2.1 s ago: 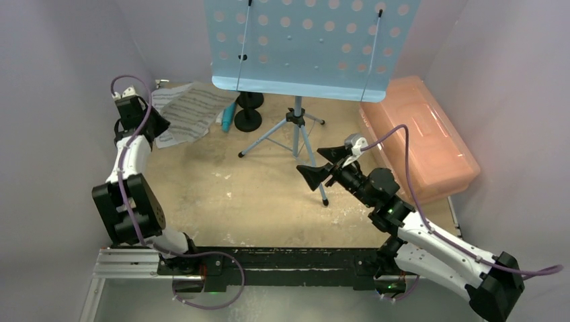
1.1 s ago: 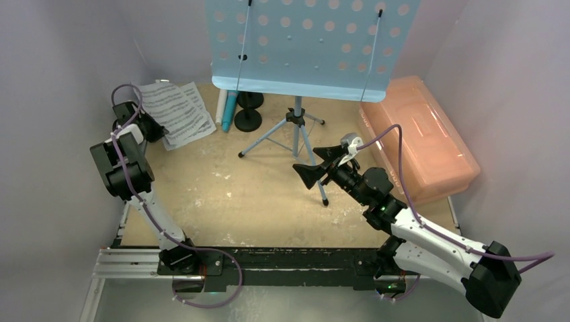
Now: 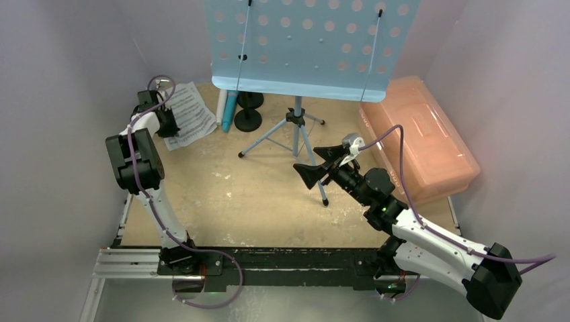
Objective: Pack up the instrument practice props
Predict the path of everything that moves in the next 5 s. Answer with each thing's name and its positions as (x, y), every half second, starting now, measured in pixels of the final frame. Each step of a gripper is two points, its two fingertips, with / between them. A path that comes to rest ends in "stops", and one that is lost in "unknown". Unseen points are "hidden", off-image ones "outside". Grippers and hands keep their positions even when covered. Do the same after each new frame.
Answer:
light blue music stand: (305, 71) (305, 71) (305, 71) (305, 71) (305, 71) (305, 71) (305, 71) (304, 72) (298, 75) (280, 85) (275, 89)
robot's left gripper: (178, 134)/(178, 134) (173, 133)/(174, 133) (173, 132)/(174, 132) (167, 132)/(171, 132) (155, 125)/(167, 124) (147, 111)/(168, 105) (154, 134)/(178, 126) (172, 147)/(196, 143) (180, 149)/(204, 146) (189, 152)/(212, 150) (204, 156)/(224, 154)
robot's right gripper: (294, 163)/(313, 148) (294, 163)/(313, 148) (294, 163)/(312, 148) (294, 163)/(312, 148) (294, 164)/(314, 150) (297, 160)/(319, 147) (295, 163)/(316, 152) (294, 160)/(316, 153) (278, 177)/(299, 167) (260, 204)/(279, 189) (273, 193)/(294, 175)

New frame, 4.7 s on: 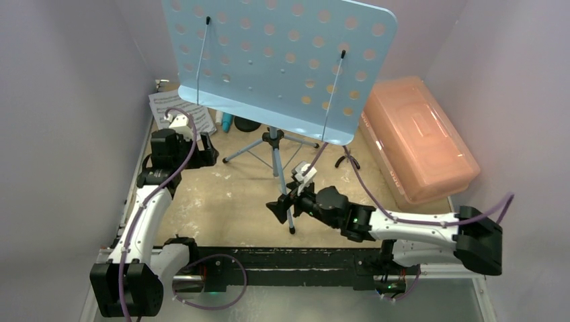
light blue music stand: (275, 89) (275, 89) (275, 89) (281, 83) (292, 78) (299, 76) (300, 76) (299, 75) (298, 75) (297, 75) (281, 77)
robot's left gripper: (196, 154)/(217, 153) (214, 155)/(234, 154) (243, 144)/(261, 147) (254, 138)/(266, 142) (258, 143)/(266, 147) (252, 164)/(262, 167) (220, 153)/(246, 154) (193, 151)/(222, 150) (189, 155)/(218, 154) (182, 156)/(211, 153) (176, 156)/(205, 152)
robot's right gripper: (266, 203)/(285, 185) (281, 187)/(302, 173) (273, 191)/(291, 178) (275, 190)/(291, 181) (287, 181)/(302, 174) (293, 161)/(309, 157) (295, 143)/(315, 137) (285, 123)/(307, 120) (281, 111)/(298, 110) (287, 108)/(290, 108) (277, 115)/(281, 113)

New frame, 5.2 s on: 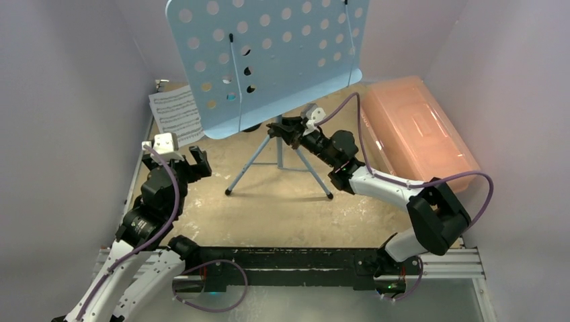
light blue music stand: (272, 78) (266, 86) (262, 85) (261, 84) (261, 83) (272, 79) (278, 82) (275, 90) stops
robot's left gripper: (175, 156)/(204, 151) (177, 155)/(206, 151) (180, 153)/(208, 149) (180, 151)/(208, 147) (181, 151)/(208, 147) (181, 151)/(208, 147) (182, 151)/(209, 147) (212, 147)/(234, 148) (242, 136)/(257, 136) (250, 123)/(266, 133) (256, 123)/(267, 139)
robot's right gripper: (272, 122)/(275, 118) (267, 128)/(268, 123) (272, 125)/(277, 112) (275, 122)/(292, 108) (265, 120)/(282, 112) (269, 111)/(273, 109) (273, 116)/(276, 112) (263, 127)/(265, 122) (266, 132)/(269, 118) (277, 135)/(287, 118) (277, 135)/(288, 117)

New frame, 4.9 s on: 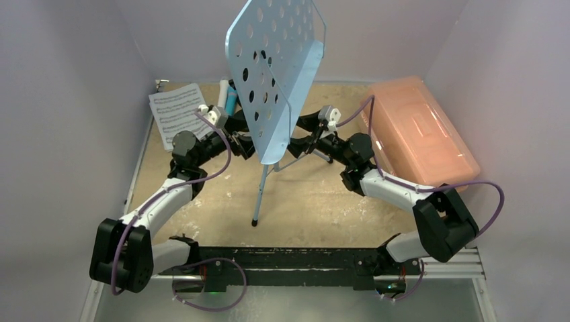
robot's left gripper: (253, 121)/(266, 137) (260, 130)/(267, 146) (258, 122)/(264, 138) (263, 130)/(266, 139) (265, 132)/(266, 138) (266, 132)/(267, 137) (265, 130)/(267, 133) (263, 133)/(264, 132) (256, 132)/(258, 127) (264, 129)/(268, 126) (259, 130)/(262, 128)
robot's right gripper: (277, 136)/(287, 118) (285, 147)/(298, 131) (289, 149)/(304, 136) (289, 149)/(303, 136) (287, 130)/(302, 112) (266, 125)/(277, 107) (269, 117)/(271, 113) stops

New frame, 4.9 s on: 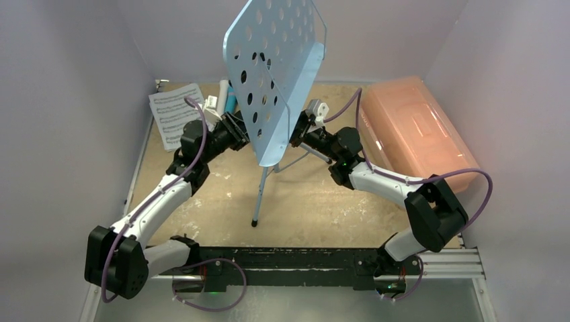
robot's left gripper: (260, 130)/(263, 127) (259, 131)/(262, 128) (260, 130)/(263, 128) (242, 148)/(249, 146) (238, 131)/(252, 141) (251, 125)/(263, 154) (261, 129)/(266, 145) (264, 130)/(267, 139) (267, 135)/(269, 139) (269, 128)/(270, 130) (267, 131)/(268, 130)

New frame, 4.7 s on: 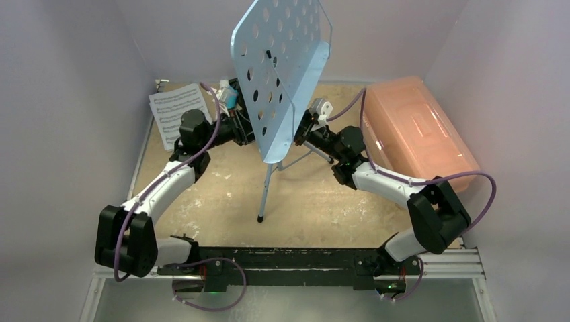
robot's left gripper: (266, 129)/(268, 129) (266, 134)/(267, 132) (265, 131)/(267, 128) (257, 134)/(260, 131) (255, 136)/(260, 135) (267, 143)/(273, 144) (266, 138)/(274, 140) (263, 124)/(274, 132) (271, 126)/(274, 128) (260, 128)/(265, 130) (260, 128)/(268, 134)

